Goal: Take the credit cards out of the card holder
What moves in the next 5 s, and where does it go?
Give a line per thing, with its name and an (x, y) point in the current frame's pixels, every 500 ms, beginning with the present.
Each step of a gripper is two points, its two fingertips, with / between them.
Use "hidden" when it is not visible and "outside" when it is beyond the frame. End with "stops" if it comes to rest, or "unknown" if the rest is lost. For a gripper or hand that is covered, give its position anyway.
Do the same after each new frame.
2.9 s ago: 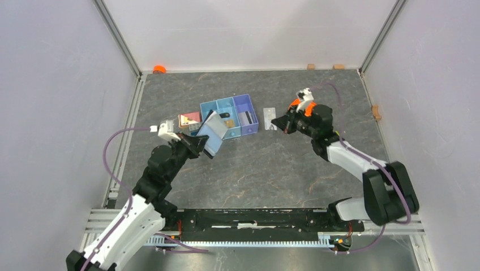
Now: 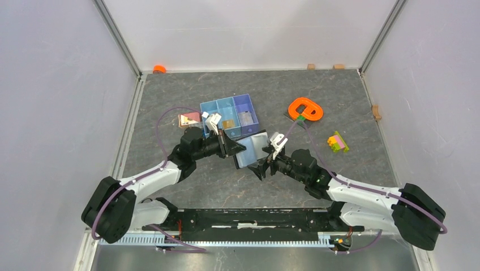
robot's left gripper: (245, 147)/(245, 147) (249, 150)/(249, 150) (249, 150)/(249, 150) (248, 149)/(250, 149) (250, 150)/(252, 151) (250, 151)/(250, 151) (251, 150)/(251, 150) (253, 149)/(253, 149) (255, 150)/(255, 150) stops
robot's right gripper: (249, 164)/(262, 148) (248, 164)/(262, 149) (245, 163)/(256, 151) (253, 154)/(256, 151) (259, 151)/(259, 151) (264, 149)/(274, 144) (266, 146)/(272, 141) (261, 154)/(265, 149) (265, 151)/(266, 150) (264, 155)/(264, 153) (264, 156)/(264, 156)

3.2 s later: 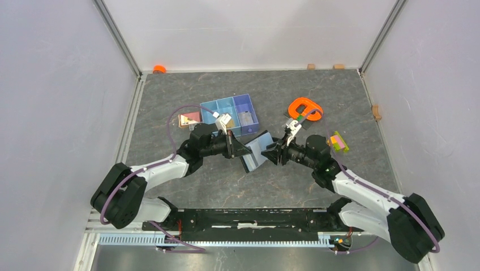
robot's right gripper: (262, 152)/(266, 147) (264, 153)/(266, 149) (265, 153)/(265, 152) (264, 155)/(264, 155) (266, 155)/(266, 155) (271, 151)/(271, 151) (268, 156)/(268, 153) (258, 159)/(267, 149) (253, 163)/(263, 152) stops

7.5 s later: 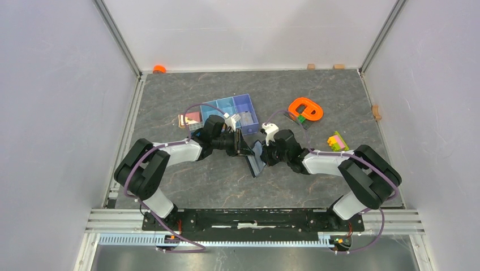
robot's right gripper: (260, 158)/(260, 158) (258, 158)/(258, 158) (257, 159)/(257, 159) (256, 159)/(258, 158) (257, 161)/(268, 154) (252, 163)/(264, 154) (249, 164)/(261, 154) (248, 162)/(261, 153) (259, 157)/(267, 151) (265, 154)/(265, 154) (257, 157)/(257, 157)

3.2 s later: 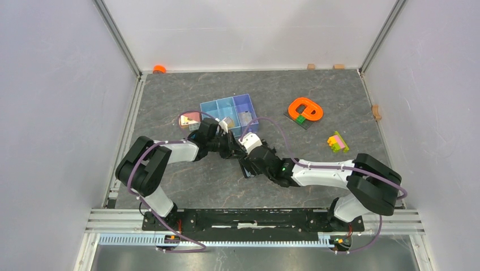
robot's right gripper: (249, 164)/(261, 154) (256, 158)/(265, 152) (266, 154)/(270, 152) (259, 156)/(259, 156) (257, 157)/(257, 157) (264, 158)/(267, 157) (261, 160)/(268, 155) (260, 160)/(268, 155) (259, 162)/(267, 158) (263, 156)/(264, 155) (261, 155)/(261, 155)

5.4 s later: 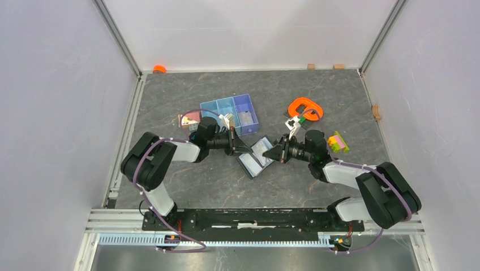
black card holder: (257, 157) (260, 156) (262, 155) (262, 155) (265, 154) (265, 155) (264, 156) (262, 157) (268, 154) (275, 153) (277, 153)
silver credit card: (263, 150) (266, 149) (269, 148) (269, 148) (271, 148) (271, 149) (269, 150) (268, 150) (267, 153) (259, 149) (250, 133)
robot's left gripper: (253, 151)/(253, 151) (257, 150)/(257, 150) (258, 149)/(258, 149) (248, 145)/(251, 145) (252, 150)/(254, 150) (259, 153)/(261, 154) (261, 151)/(262, 151) (261, 151)/(261, 151) (262, 152)/(262, 152) (254, 150)/(254, 150) (244, 129)/(244, 129)
robot's right gripper: (263, 154)/(263, 154) (270, 148)/(280, 143) (270, 153)/(271, 152) (271, 152)/(271, 152) (273, 152)/(273, 152) (271, 153)/(271, 153) (269, 154)/(269, 154) (269, 154)/(269, 154) (276, 151)/(276, 152) (282, 150)/(282, 150) (283, 151)/(283, 151)

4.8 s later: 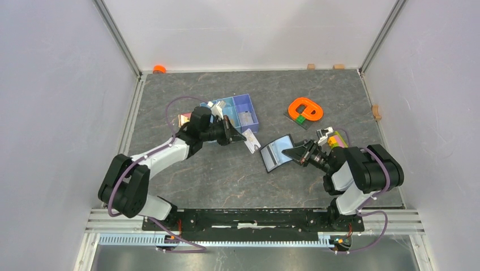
black card holder: (277, 153) (277, 153) (277, 152) (276, 150) hidden hidden hidden (263, 155) stops
silver credit card: (251, 141) (248, 117) stops
robot's left gripper: (245, 138)/(245, 138) (243, 114)/(243, 114) (240, 111)/(240, 111) (236, 111)/(242, 108) (238, 127)/(244, 126) (241, 158)/(241, 158) (238, 154)/(238, 154) (211, 138)/(228, 137) (191, 141)/(210, 141) (172, 132)/(192, 129) (170, 131)/(189, 129)
robot's right gripper: (283, 151)/(283, 151) (283, 152)/(283, 152) (284, 150)/(284, 151) (286, 144)/(288, 144) (280, 153)/(287, 150) (263, 159)/(275, 150) (250, 169)/(263, 156) (259, 142)/(276, 131) (291, 143)/(312, 137) (317, 139)/(338, 137) (323, 131)/(346, 133)

